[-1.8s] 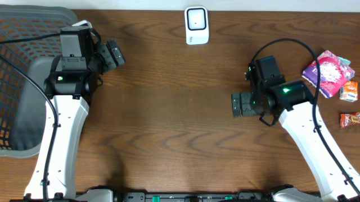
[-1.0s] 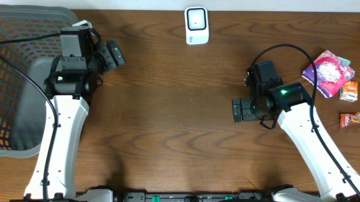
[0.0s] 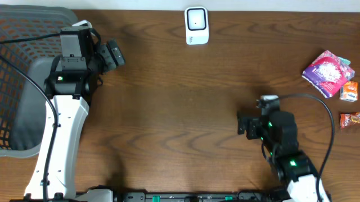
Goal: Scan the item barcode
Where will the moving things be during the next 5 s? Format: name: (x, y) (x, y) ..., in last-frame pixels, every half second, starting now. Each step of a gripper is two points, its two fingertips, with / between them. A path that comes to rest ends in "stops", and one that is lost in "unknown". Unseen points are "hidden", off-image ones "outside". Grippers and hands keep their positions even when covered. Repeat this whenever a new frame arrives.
robot's right gripper: (239, 112)/(266, 110) (244, 117)/(270, 115) (249, 118)/(276, 116) (254, 115)/(283, 113) (254, 115)/(283, 113) (260, 114)/(289, 114) stops

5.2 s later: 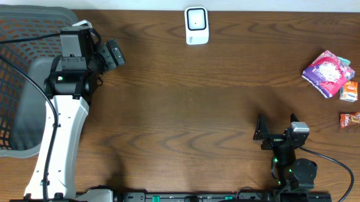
robot's left gripper: (88, 58)/(116, 48) (88, 58)/(116, 48) (93, 59)/(121, 48) (122, 33)/(150, 34) (119, 71)/(149, 81) (118, 89)/(148, 103) (119, 102)/(148, 116) (118, 105)/(147, 117) (112, 109)/(141, 117) (102, 115)/(130, 115) (99, 115)/(127, 115)

